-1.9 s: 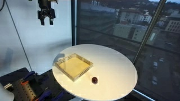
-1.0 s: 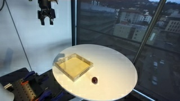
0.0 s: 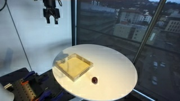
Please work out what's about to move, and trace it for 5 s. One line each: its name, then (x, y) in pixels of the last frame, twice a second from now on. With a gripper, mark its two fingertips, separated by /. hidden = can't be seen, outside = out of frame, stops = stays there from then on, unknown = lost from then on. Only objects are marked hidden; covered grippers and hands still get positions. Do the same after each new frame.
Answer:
gripper: (56, 24)/(49, 24) (60, 24)/(53, 24) (64, 25)/(57, 24) (67, 26)/(61, 25) (70, 28)/(65, 26) (74, 30)/(68, 27) (77, 33)/(71, 30) (77, 34)/(72, 31) (77, 34)/(72, 31) (77, 34)/(72, 31) (81, 35)/(76, 32)

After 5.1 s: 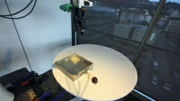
gripper: (82, 35)/(76, 32) (87, 37)/(82, 34) (91, 38)/(86, 35) (94, 40)/(89, 36) (95, 43)/(90, 39) (95, 47)/(90, 43) (97, 51)/(93, 46) (100, 55)/(96, 50) stops

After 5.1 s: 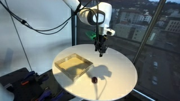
gripper: (100, 57)/(96, 51) (101, 59)/(97, 54) (101, 63)/(97, 58) (100, 67)/(96, 61) (100, 70)/(96, 64) (98, 73)/(95, 67) (97, 76)/(93, 69) (96, 79)/(92, 72) (96, 80)/(93, 74) (96, 81)/(93, 74) (97, 83)/(94, 76)

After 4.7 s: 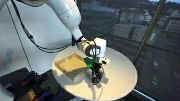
dark red plum: (94, 80) (94, 80) (95, 80) (95, 81) (96, 80) (97, 78) (97, 73) (98, 68) (100, 65) (102, 61) (103, 59)
gripper: (97, 82)/(93, 75) (97, 84)/(94, 77) (97, 85)/(94, 78) (96, 84)/(94, 80) (96, 84)/(94, 79) (98, 80)/(96, 76) (98, 74)/(96, 71) (99, 71)/(96, 67) (101, 67)/(98, 63) (103, 63)/(101, 59) (104, 60)/(102, 57)

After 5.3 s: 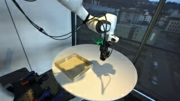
dark red plum: (103, 58) (100, 56) (98, 54) (96, 53) (93, 53) (90, 53) (87, 53) (83, 53) (82, 53) stops
gripper: (104, 60)/(101, 56) (101, 58)/(99, 54) (99, 55)/(97, 52) (97, 54)/(94, 52) (95, 55)/(92, 52) (92, 55)/(88, 52) (88, 55)/(84, 52) (85, 54)/(81, 52) stops

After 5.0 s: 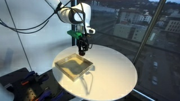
dark red plum: (82, 53) (82, 53) (80, 51) (78, 49) (77, 49) (76, 50) (76, 52) (76, 54) (75, 56) (75, 58) (75, 60)
gripper: (83, 55)/(80, 52) (83, 54)/(80, 52) (82, 52)/(79, 50) (80, 50)/(76, 48) (78, 50)/(74, 48) (78, 51)/(74, 49) (78, 53)/(74, 51) (77, 55)/(73, 53) (77, 58)/(73, 56) (77, 60)/(73, 58) (77, 62)/(73, 60)

